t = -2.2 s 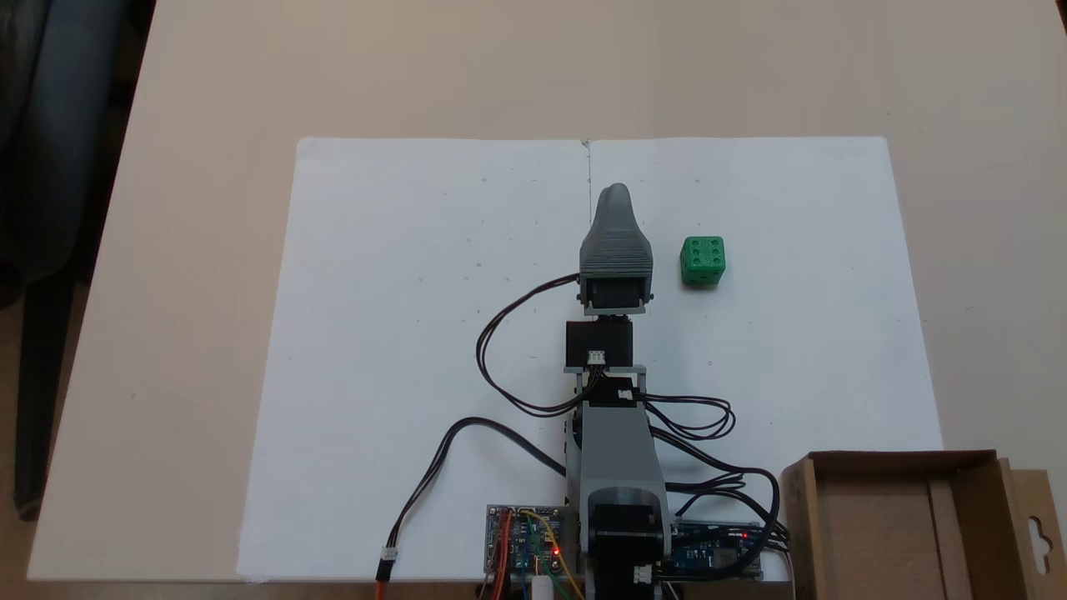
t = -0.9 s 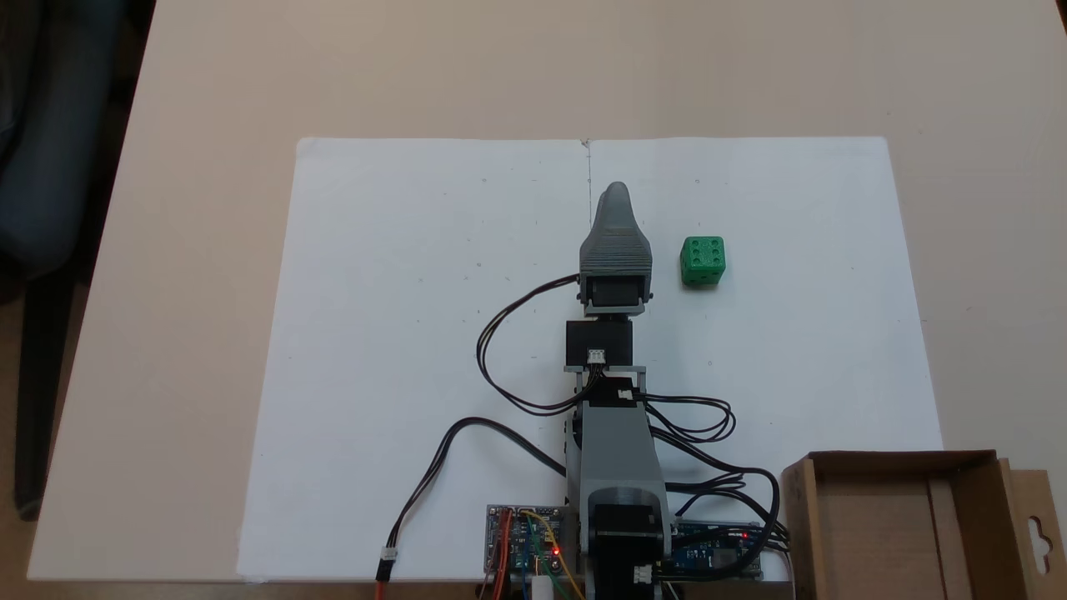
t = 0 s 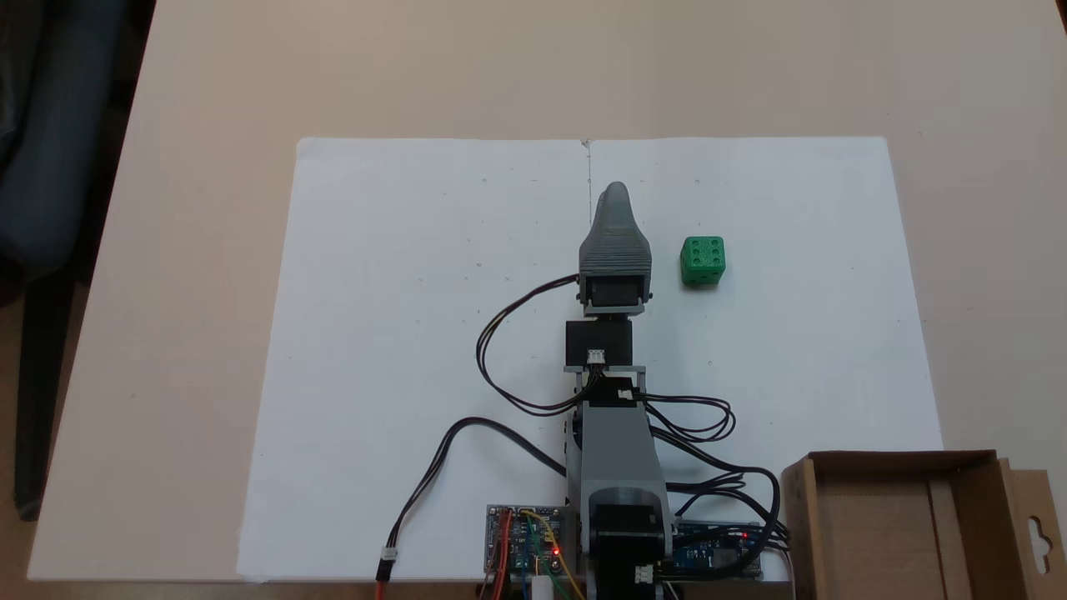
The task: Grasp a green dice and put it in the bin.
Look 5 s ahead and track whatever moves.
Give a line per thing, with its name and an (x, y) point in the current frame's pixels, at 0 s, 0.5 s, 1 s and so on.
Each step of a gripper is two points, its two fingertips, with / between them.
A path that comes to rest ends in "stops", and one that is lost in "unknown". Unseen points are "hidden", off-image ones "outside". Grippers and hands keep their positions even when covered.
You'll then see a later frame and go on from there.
gripper: (620, 202)/(611, 193) (618, 116)/(610, 136) (614, 48)/(606, 101) (584, 42)/(583, 117) (608, 107)/(606, 180) (603, 115)/(609, 186) (658, 107)/(667, 177) (692, 94)/(695, 166) (716, 110)/(714, 178) (751, 125)/(743, 190) (736, 148)/(729, 210)

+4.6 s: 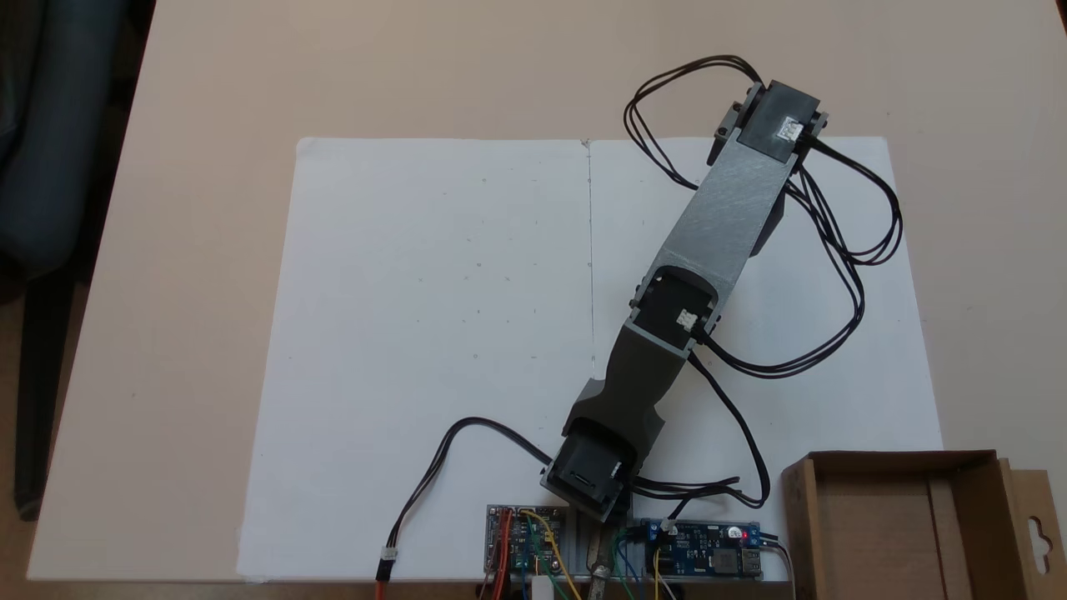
gripper: (752, 125)/(743, 190) (733, 154)/(726, 215) (722, 163)/(717, 222) (721, 152)/(722, 213) (720, 154)/(721, 215) (724, 162)/(724, 219) (722, 182)/(721, 236) (728, 170)/(728, 224) (726, 174)/(726, 227) (720, 181)/(720, 229) (719, 202)/(720, 229)

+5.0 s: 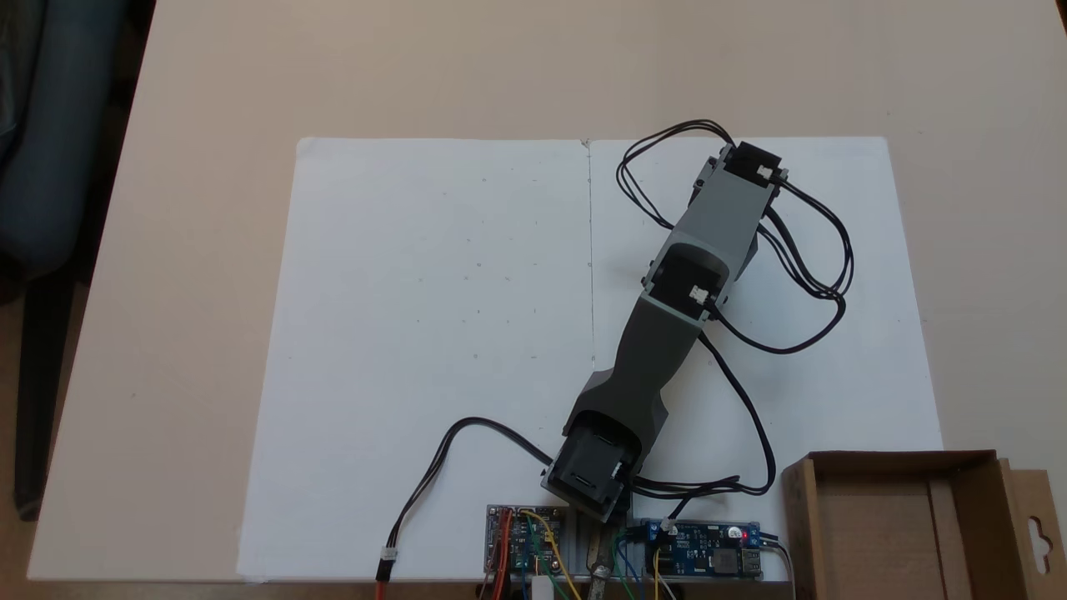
green dice: hidden hidden hidden hidden (964, 555) (929, 572) (895, 588) stops
gripper: (719, 202)/(720, 229) (715, 149)/(712, 178) (841, 140)/(825, 170) outside/(1034, 475) outside/(1025, 525) outside/(993, 271) outside/(681, 42) (655, 14)/(645, 84) (616, 109)/(611, 166) (596, 175)/(594, 220) (606, 187)/(602, 218)

